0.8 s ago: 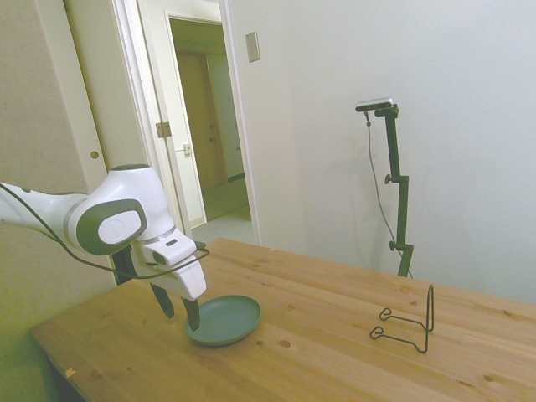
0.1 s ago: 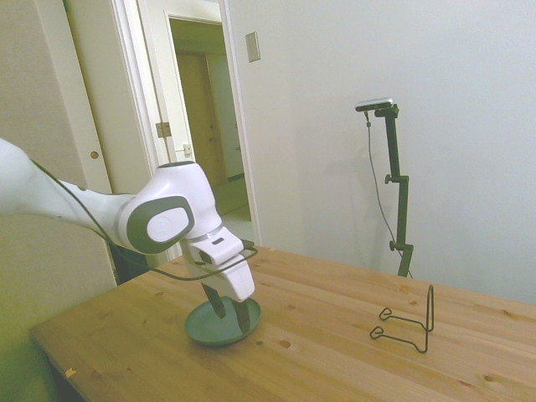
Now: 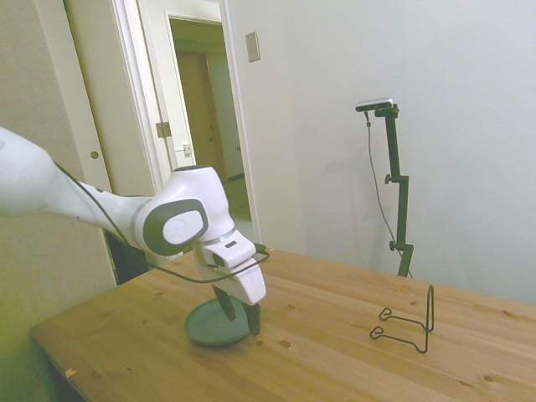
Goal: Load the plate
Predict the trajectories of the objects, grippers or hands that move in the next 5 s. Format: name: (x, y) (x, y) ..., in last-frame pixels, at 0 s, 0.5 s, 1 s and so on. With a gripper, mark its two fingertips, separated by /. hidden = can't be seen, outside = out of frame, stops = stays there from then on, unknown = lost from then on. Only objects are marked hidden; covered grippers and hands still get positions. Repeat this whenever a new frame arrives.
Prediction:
green plate: (223, 320) (223, 320) (223, 320) (223, 320) (223, 320) (221, 320) (219, 319) (217, 321) (215, 304) (226, 272) (282, 264)
gripper: (254, 329)/(233, 316) (260, 334)/(239, 318) (253, 337)/(232, 316) (248, 336)/(228, 314) (249, 336)/(229, 314) (246, 335)/(234, 322) (242, 334)/(238, 330) (240, 332)/(239, 332) (237, 307)/(237, 307) (246, 258)/(246, 258) (311, 247)/(311, 247)

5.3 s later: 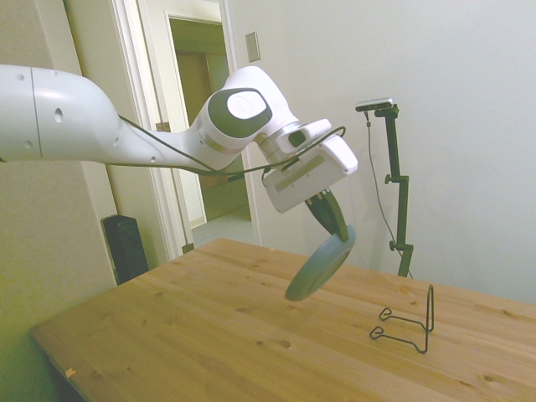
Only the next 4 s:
green plate: (321, 263) (379, 266) (392, 258) (412, 272) (405, 280) (400, 287) (404, 290) (415, 296) (413, 297)
gripper: (351, 236)/(351, 236) (398, 231)/(398, 231) (403, 217)/(403, 217) (429, 229)/(429, 229) (415, 239)/(415, 239) (412, 249)/(412, 249) (418, 250)/(418, 250) (422, 250)/(419, 252) (415, 237)/(400, 247)

